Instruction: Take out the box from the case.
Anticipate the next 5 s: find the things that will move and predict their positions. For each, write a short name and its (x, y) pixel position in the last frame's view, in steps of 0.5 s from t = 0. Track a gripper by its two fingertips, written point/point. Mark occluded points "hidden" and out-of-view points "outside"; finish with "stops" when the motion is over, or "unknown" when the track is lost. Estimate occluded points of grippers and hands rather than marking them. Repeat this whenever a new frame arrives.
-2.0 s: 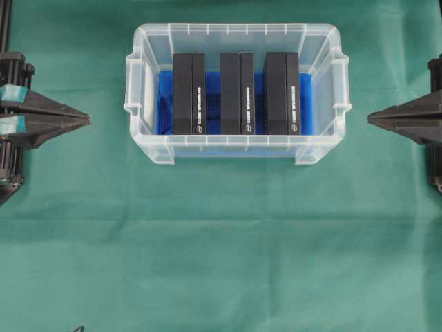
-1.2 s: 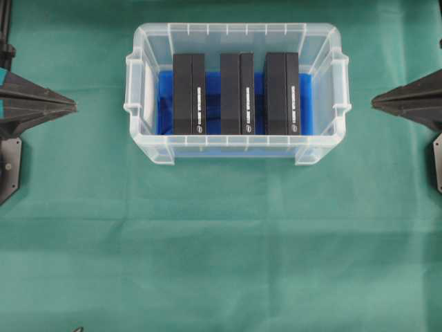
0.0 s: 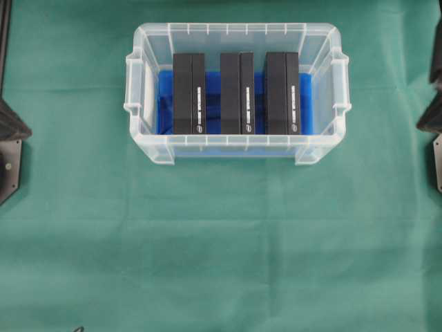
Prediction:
robot's left gripper: (26, 129)/(26, 130) (14, 134)/(14, 135) outside outside outside (1, 85)/(2, 85) outside/(16, 84) outside/(23, 86) stops
robot's right gripper: (421, 127)/(422, 125) (434, 129)/(435, 127) outside (441, 126)/outside (441, 80)/outside (434, 65)/(437, 65) (410, 64)/outside (399, 63)/outside stops

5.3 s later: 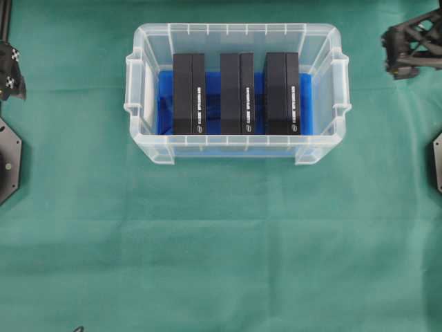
robot's right gripper: (388, 62)/outside (324, 63)/(381, 63) (245, 62)/(301, 60) (211, 68)/(268, 66) (207, 69)/(263, 68) (206, 70)/(262, 69) (206, 74)/(261, 72) (208, 82)/(261, 79) (211, 85)/(262, 83) (214, 88)/(262, 87) (212, 96)/(258, 94)

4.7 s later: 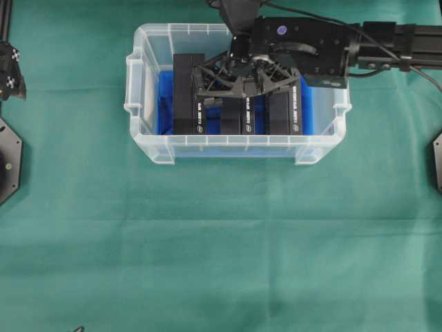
black camera box: (237, 97) (238, 97) (239, 97) (242, 95) (245, 85) (248, 74) stops
robot's right gripper: (212, 92)/(259, 91) (212, 99)/(257, 98) (221, 101)/(256, 101) (224, 93)/(259, 93) (221, 71)/(260, 72) (221, 54)/(264, 57) (225, 51)/(268, 53) (224, 51)/(268, 53) stops

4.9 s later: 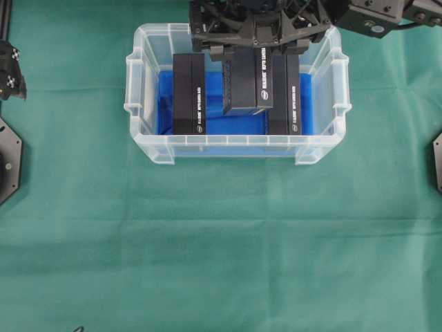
black camera box: (247, 68) (246, 80) (243, 148) (240, 210) (246, 209) (245, 218) (243, 219) stops
robot's right gripper: (223, 48)/(266, 50) (219, 66)/(263, 66) (211, 128)/(256, 126) (213, 194)/(259, 194) (219, 196)/(265, 195) (224, 210)/(263, 210) (227, 218)/(263, 219) (223, 219)/(265, 220) (219, 219)/(266, 220) (210, 201)/(262, 202) (212, 186)/(267, 183)

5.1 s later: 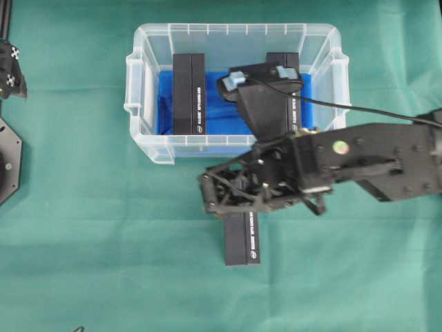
robot's left gripper: outside/(24, 85) outside/(25, 85) outside/(36, 85) outside/(44, 86) outside/(44, 86) outside/(43, 87) outside/(43, 87) outside/(45, 87) (54, 79)/(107, 79) (130, 75)/(185, 77) (161, 75)/(217, 77)
robot's right gripper: (218, 188)/(273, 183) (303, 196)/(359, 191) (370, 186)/(424, 181) (372, 124)/(425, 122) (374, 65)/(426, 63) (371, 64)/(422, 63) stops

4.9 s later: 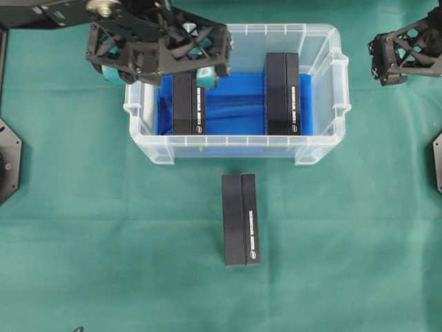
robot's left gripper: (156, 74)/(213, 76) (162, 78)/(218, 79) (159, 78)/(214, 79) (159, 77)/(214, 77) (159, 76)/(214, 76) (156, 81)/(210, 82) (159, 86)/(209, 86) (162, 93)/(209, 93) (163, 95)/(208, 95) (162, 98)/(207, 97) (169, 99)/(198, 98)

